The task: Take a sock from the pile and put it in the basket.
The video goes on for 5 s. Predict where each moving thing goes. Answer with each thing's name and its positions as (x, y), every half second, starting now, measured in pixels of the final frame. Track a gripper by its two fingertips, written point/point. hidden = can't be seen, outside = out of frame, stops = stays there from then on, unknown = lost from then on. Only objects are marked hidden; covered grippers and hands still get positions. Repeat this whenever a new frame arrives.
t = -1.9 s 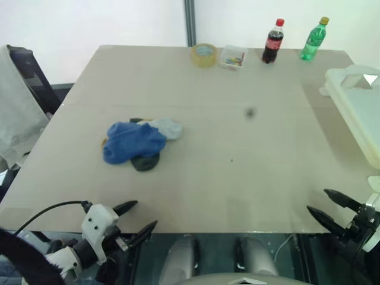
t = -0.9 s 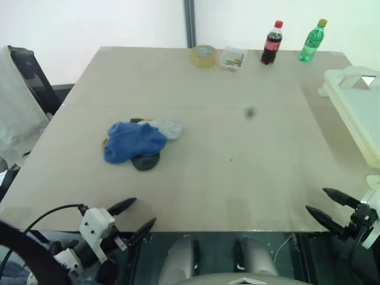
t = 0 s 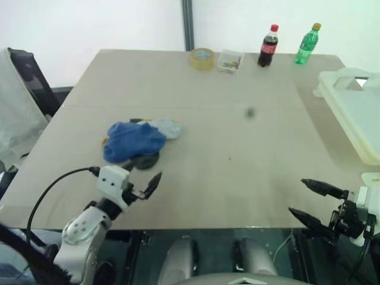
blue sock: (134, 145) (134, 145) (134, 145) (134, 145) (134, 145) (134, 145) (134, 145) (137, 144) (154, 146) (183, 148) (209, 148)
left gripper: (137, 162)/(161, 172) (139, 149)/(165, 156) (142, 140)/(168, 145) (145, 141)/(162, 146) (148, 143)/(156, 147) (149, 136)/(168, 146) (153, 137)/(168, 146) (158, 141)/(164, 145) (175, 140)/(178, 142) (205, 143)/(211, 147) (232, 147)/(243, 154)
right gripper: (289, 208)/(301, 180) (289, 206)/(302, 178) (288, 204)/(302, 178) (288, 205)/(303, 178) (289, 205)/(305, 179) (289, 205)/(305, 179) (289, 204)/(305, 179) (288, 205)/(304, 180) (286, 204)/(303, 180) (285, 203)/(303, 178) (285, 200)/(302, 175)

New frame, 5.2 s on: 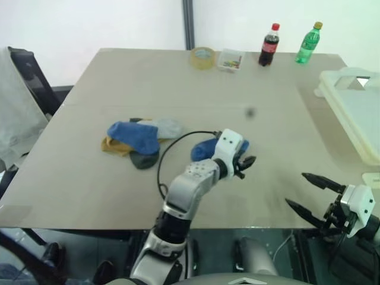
blue sock: (220, 148) (218, 148) (218, 148) (217, 148) (232, 162) (236, 165) stops
blue sock: (134, 136) (133, 136) (132, 137) (131, 137) (131, 137) (132, 136) (133, 134) (134, 133) (134, 132) (139, 129) (201, 122)
left gripper: (242, 149)/(256, 157) (224, 149)/(239, 157) (208, 151)/(220, 160) (191, 153)/(202, 163) (194, 160)/(203, 169) (178, 150)/(193, 157) (156, 141)/(174, 147) (140, 140)/(157, 147) (142, 137)/(156, 145) (148, 128)/(152, 130) (210, 116)/(213, 118)
right gripper: (285, 199)/(302, 173) (271, 183)/(283, 164) (254, 169)/(262, 159) (238, 156)/(241, 154) (252, 175)/(256, 174) (261, 177)/(271, 164) (262, 174)/(273, 156) (258, 172)/(269, 155) (255, 174)/(267, 157) (255, 174)/(267, 157) (252, 167)/(265, 150)

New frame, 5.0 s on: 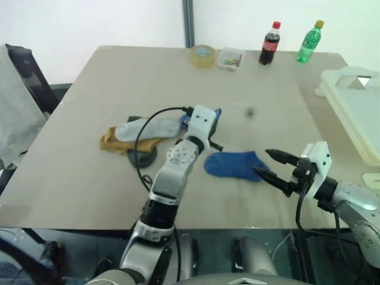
blue sock: (201, 122) (220, 131) (229, 134) (230, 134) (230, 134) (232, 135) (234, 146) (238, 160) (238, 163) stops
left gripper: (210, 116)/(213, 118) (225, 124)/(235, 129) (216, 116)/(228, 124) (209, 114)/(216, 121) (210, 120)/(213, 124) (212, 125)/(213, 127) (209, 140)/(210, 143) (214, 158)/(215, 160) stops
right gripper: (252, 167)/(265, 150) (251, 165)/(265, 149) (246, 152)/(260, 141) (244, 146)/(255, 139) (244, 146)/(250, 142) (247, 147)/(250, 145) (256, 150)/(259, 147) (262, 158)/(265, 155) (262, 163)/(265, 161) (262, 168)/(265, 166) (263, 170)/(267, 166)

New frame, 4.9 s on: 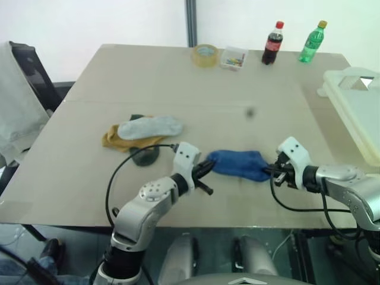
blue sock: (239, 166) (240, 166) (240, 166) (240, 166) (242, 166) (243, 166) (245, 165) (250, 167) (255, 169) stops
blue sock: (239, 164) (240, 164) (240, 164) (240, 164) (242, 165) (243, 165) (245, 164) (250, 165) (255, 168) stops
left gripper: (214, 160)/(216, 163) (216, 162)/(217, 164) (215, 163)/(216, 165) (210, 160)/(220, 169) (213, 160)/(216, 163) (229, 161)/(230, 163) (229, 143)/(230, 146) (243, 148)/(244, 150) (249, 145)/(250, 148) (264, 154)/(264, 157) (263, 154)/(263, 156)
right gripper: (262, 170)/(265, 167) (264, 172)/(274, 159) (240, 166)/(251, 149) (240, 167)/(251, 149) (240, 167)/(251, 150) (241, 167)/(251, 150) (241, 167)/(251, 149) (242, 167)/(251, 149) (264, 176)/(273, 157) (255, 169)/(273, 150) (259, 173)/(272, 165)

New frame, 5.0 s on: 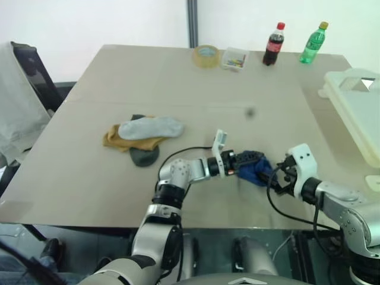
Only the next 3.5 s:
blue sock: (256, 170) (258, 169) (259, 168) (284, 155) (331, 136) (372, 127) (375, 124) (375, 125)
blue sock: (256, 169) (258, 168) (259, 167) (284, 154) (331, 135) (372, 126) (375, 123) (374, 124)
left gripper: (263, 154)/(263, 156) (251, 158)/(253, 165) (238, 163)/(243, 173) (241, 157)/(246, 171) (257, 144)/(265, 159) (274, 130)/(284, 144) (273, 129)/(283, 142) (237, 127)/(245, 138)
right gripper: (259, 173)/(272, 165) (260, 173)/(269, 167) (261, 172)/(266, 169) (285, 160)/(289, 158) (315, 145)/(319, 143) outside outside (285, 153)/(300, 139)

